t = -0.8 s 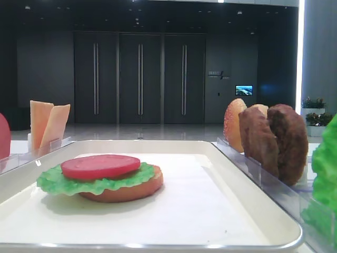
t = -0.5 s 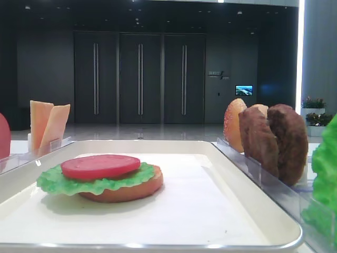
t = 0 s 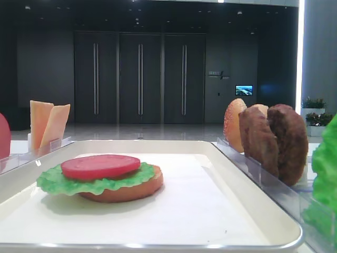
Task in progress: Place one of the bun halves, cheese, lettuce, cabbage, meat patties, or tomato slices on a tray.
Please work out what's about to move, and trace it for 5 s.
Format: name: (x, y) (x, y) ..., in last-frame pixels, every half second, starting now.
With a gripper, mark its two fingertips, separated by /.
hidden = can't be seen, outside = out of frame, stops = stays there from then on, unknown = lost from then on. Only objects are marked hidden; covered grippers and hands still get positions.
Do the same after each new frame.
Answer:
brown meat patty: (259, 143) (259, 143) (259, 143) (259, 143) (259, 143) (259, 143) (257, 136) (245, 118) (125, 65) (80, 83) (89, 122)
robot's right gripper: outside outside outside (323, 51)/outside (228, 68)/(257, 67) (225, 114)/(254, 111) (230, 134)/(253, 130) (234, 117)/(242, 116) (154, 75)/(162, 77) (70, 58)/(77, 65) (90, 114)/(97, 119)

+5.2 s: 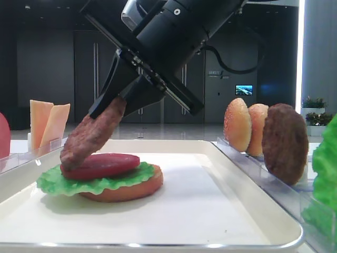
brown meat patty: (93, 134) (91, 144) (102, 144) (107, 158) stops
robot's right gripper: (93, 117)/(100, 122) (93, 127)/(100, 132) (103, 108)/(130, 125) (118, 54)/(145, 71) (225, 96)/(252, 96) outside outside outside outside outside outside

